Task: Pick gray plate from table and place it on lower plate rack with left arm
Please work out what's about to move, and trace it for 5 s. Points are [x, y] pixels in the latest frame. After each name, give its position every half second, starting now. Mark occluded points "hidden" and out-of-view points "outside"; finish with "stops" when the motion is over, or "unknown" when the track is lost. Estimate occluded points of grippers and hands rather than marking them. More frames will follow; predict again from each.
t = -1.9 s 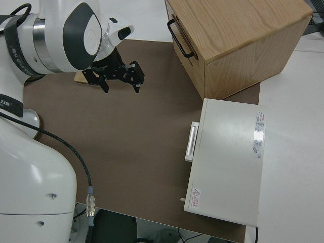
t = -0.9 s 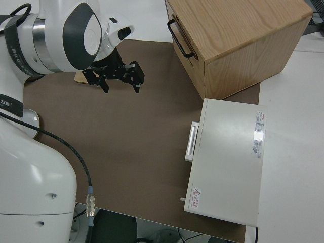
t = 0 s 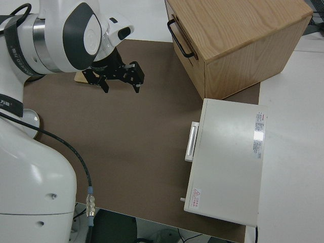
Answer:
gray plate: [19, 128] [19, 128] [19, 128] [19, 128] [19, 128] [19, 128] [19, 128] [19, 127] [19, 127] [19, 127] [13, 120]

